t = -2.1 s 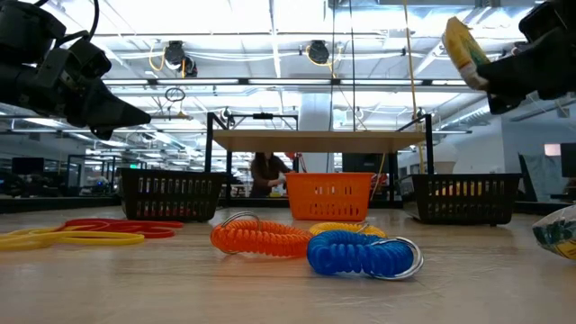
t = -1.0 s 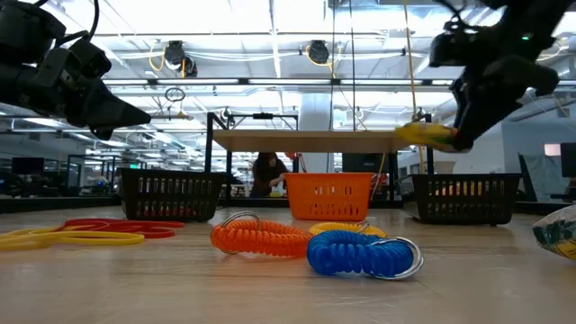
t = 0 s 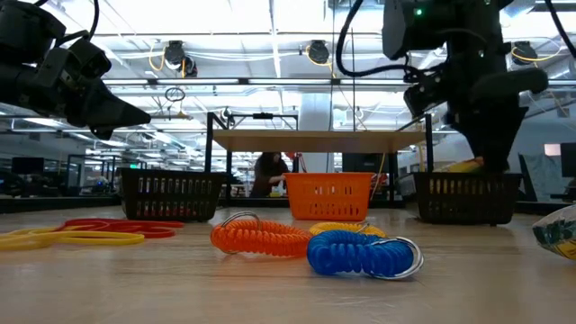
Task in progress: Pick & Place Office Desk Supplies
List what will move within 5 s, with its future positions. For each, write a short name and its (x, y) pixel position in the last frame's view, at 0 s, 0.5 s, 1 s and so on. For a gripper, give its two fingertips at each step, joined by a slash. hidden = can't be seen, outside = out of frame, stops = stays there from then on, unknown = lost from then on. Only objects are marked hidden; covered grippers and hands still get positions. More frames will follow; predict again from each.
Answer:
yellow snack packet: (464, 175) (463, 185) (463, 195) stops
robot's left gripper: (148, 122)/(148, 121) (148, 122)/(148, 121) (148, 122)/(148, 121) (149, 122)/(148, 122) (149, 122)/(148, 121) (148, 122)/(148, 121) (148, 134)/(148, 133) (140, 138)/(140, 138) (76, 134)/(73, 132) outside (5, 240)/outside
robot's right gripper: (491, 154)/(487, 154) (464, 131)/(457, 132) (415, 17)/(413, 21) (436, 24)/(436, 24) (451, 41)/(451, 41) (450, 48)/(450, 48) (449, 67)/(449, 67) stops

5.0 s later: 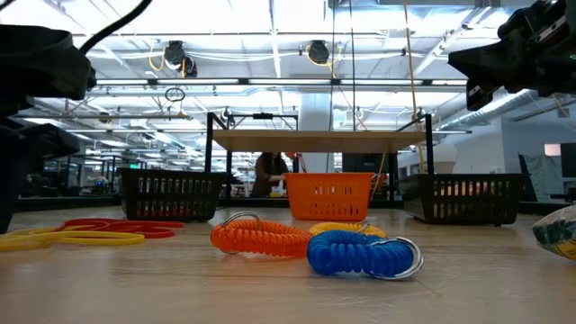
yellow rubber band: (72, 238) (84, 150) (96, 62) (121, 58) (129, 101) (132, 72) (148, 133) (164, 193) (165, 201) (167, 208) (167, 211)
robot's left gripper: (5, 240)/outside outside (63, 24)/(62, 24) (116, 33)/(115, 33) (122, 66)/(122, 66) (126, 36)/(126, 36) (172, 97)/(172, 97) (167, 177)/(167, 177) (173, 171)/(170, 170) (172, 85)/(169, 79) (149, 76)/(149, 76)

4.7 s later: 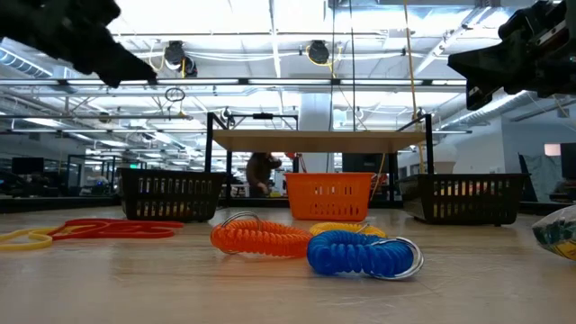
robot's left gripper: (157, 75)/(153, 71) (153, 65)/(153, 65) (150, 91)/(150, 91) (148, 113)/(148, 112) (151, 124)/(151, 124) (153, 135)/(153, 134) stops
robot's right gripper: (449, 69)/(449, 69) (449, 69)/(448, 69) (449, 73)/(449, 74) (449, 76)/(449, 76) (441, 77)/(441, 78) (418, 73)/(418, 73) (368, 92)/(365, 93) (352, 159)/(333, 158) (350, 169)/(329, 169) (349, 210)/(335, 208) (323, 98)/(322, 99)

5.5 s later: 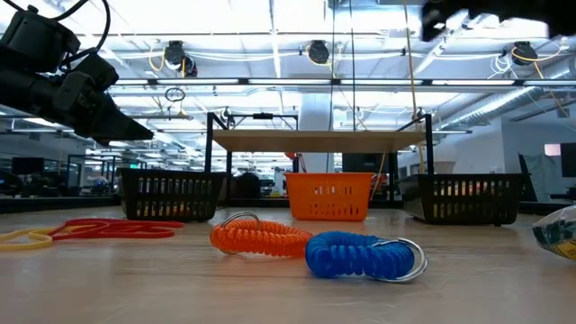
yellow coil keychain: hidden hidden (464, 44) (431, 61) (377, 90) (344, 147) (329, 208) stops
robot's right gripper: outside (452, 18)/(451, 19) (451, 45)/(450, 46) (450, 46)/(450, 47) (396, 51)/(396, 52) (334, 139)/(334, 139) (334, 135)/(336, 139) outside (430, 21)/(430, 21) (449, 22)/(449, 22) (446, 75)/(446, 75)

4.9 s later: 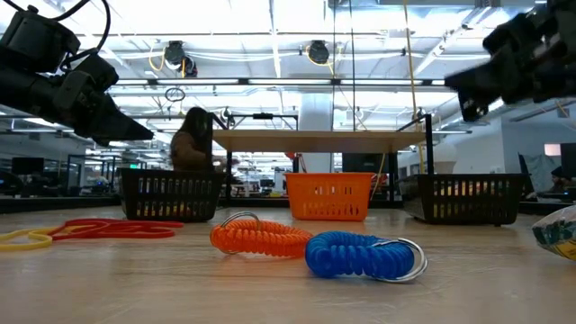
robot's left gripper: (153, 136)/(152, 135) (153, 136)/(152, 135) (153, 136)/(152, 135) (152, 146)/(151, 145) stops
robot's right gripper: (446, 61)/(446, 61) (441, 96)/(441, 96) (440, 92)/(440, 92) (442, 56)/(442, 56) (473, 30)/(473, 30) outside outside outside outside outside outside

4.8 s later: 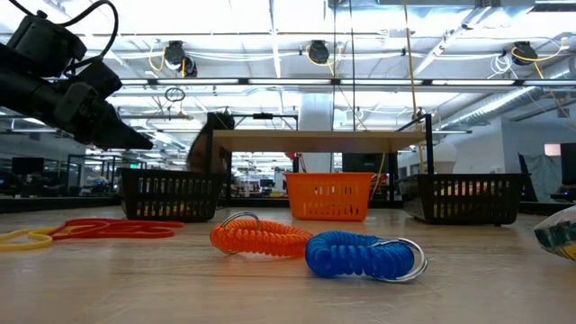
yellow snack packet: hidden hidden hidden hidden hidden (483, 15) (482, 48) (471, 96) (460, 143) (455, 178) (457, 184)
robot's right gripper: outside outside outside outside outside (477, 1)/(468, 10) (481, 24)/(471, 32) (436, 31)/(433, 37) (462, 148)/(461, 147) (464, 158)/(462, 158) (401, 75)/(401, 82)

